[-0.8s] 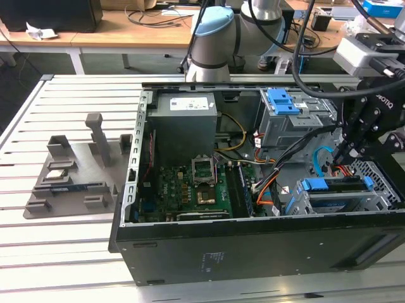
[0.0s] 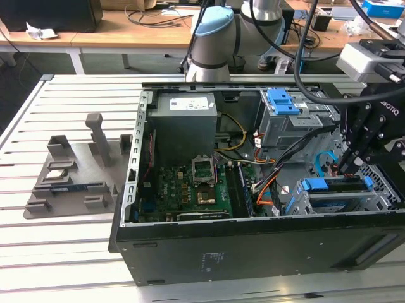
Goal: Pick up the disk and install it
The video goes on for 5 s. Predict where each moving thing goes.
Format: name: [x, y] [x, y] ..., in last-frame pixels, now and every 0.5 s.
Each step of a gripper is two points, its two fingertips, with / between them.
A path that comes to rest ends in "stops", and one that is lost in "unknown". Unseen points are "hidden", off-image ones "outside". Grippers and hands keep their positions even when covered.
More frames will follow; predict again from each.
gripper: [345, 166]/[348, 169] [347, 171]/[350, 174] [347, 172]/[349, 175] [347, 173]/[349, 176] [347, 175]/[349, 178] [347, 176]/[349, 179] [347, 177]/[349, 180] [345, 176]/[348, 179] [344, 175]/[347, 178] stops

